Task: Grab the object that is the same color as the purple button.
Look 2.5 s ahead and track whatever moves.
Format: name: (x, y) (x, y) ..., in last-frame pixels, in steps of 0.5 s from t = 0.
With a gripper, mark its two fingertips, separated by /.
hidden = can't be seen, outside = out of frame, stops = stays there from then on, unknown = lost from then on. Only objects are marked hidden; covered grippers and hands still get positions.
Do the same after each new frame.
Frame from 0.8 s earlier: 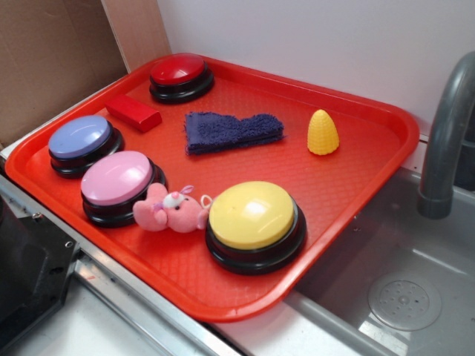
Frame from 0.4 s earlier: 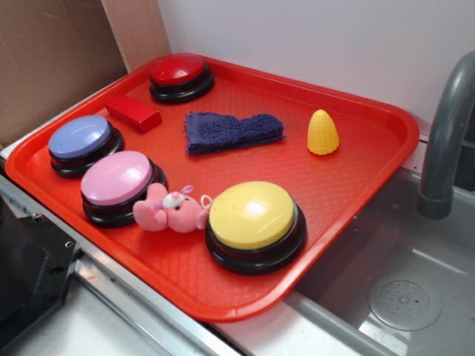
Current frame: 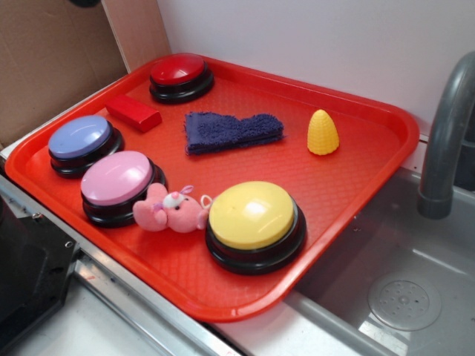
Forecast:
dark purple folded cloth: (232, 133) (232, 133) (232, 133) (232, 133) (237, 128) (237, 123)
robot's right gripper: outside (165, 35)/(176, 68) (199, 81)/(202, 115) (214, 120)/(211, 152) (224, 127)/(225, 153) (211, 127)/(217, 147)

